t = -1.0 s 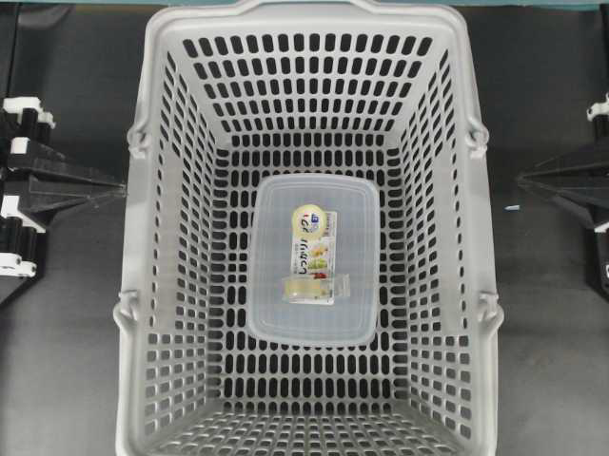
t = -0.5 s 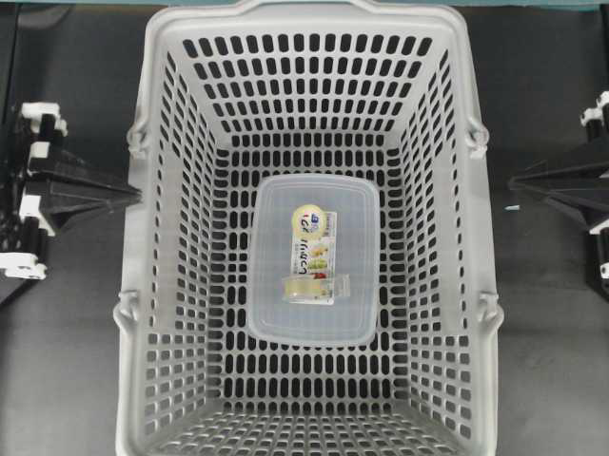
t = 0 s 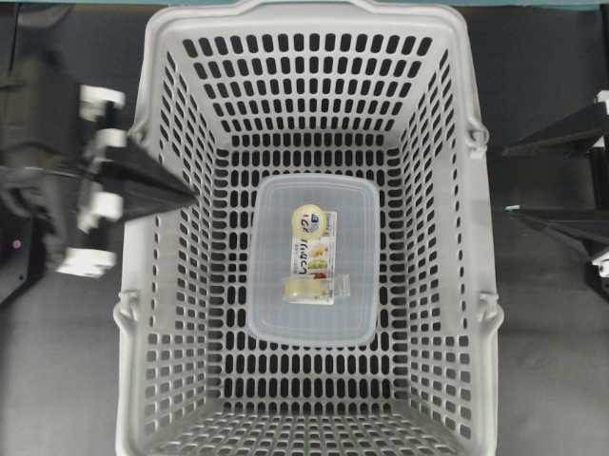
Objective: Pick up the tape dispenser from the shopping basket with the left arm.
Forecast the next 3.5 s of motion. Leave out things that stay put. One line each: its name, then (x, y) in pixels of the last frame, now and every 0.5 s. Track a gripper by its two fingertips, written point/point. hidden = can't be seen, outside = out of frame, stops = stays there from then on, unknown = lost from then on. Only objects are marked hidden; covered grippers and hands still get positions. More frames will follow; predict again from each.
clear tape dispenser with yellowish tape: (316, 287) (316, 287) (316, 287) (320, 274) (325, 258) (328, 249) stops
left gripper: (196, 195)/(196, 200) (283, 216)/(281, 253) (303, 240)/(302, 302) (307, 242)/(305, 294) (309, 237)/(308, 273) (311, 235)/(310, 260) stops

